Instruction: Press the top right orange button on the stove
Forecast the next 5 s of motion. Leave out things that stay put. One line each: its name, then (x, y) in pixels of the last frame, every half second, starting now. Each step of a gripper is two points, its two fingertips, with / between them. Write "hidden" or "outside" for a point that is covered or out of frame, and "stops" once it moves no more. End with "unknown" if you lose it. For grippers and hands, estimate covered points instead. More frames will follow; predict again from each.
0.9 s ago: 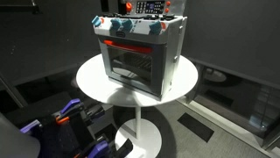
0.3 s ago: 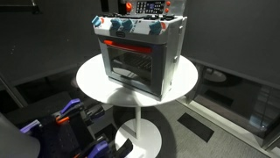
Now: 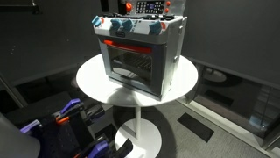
black robot gripper: (105, 11)/(122, 14) (106, 10)/(123, 13) (112, 3)/(130, 4) outside outside outside (165, 4)/(182, 3) (166, 5)/(183, 4) (168, 6)/(185, 4) outside outside

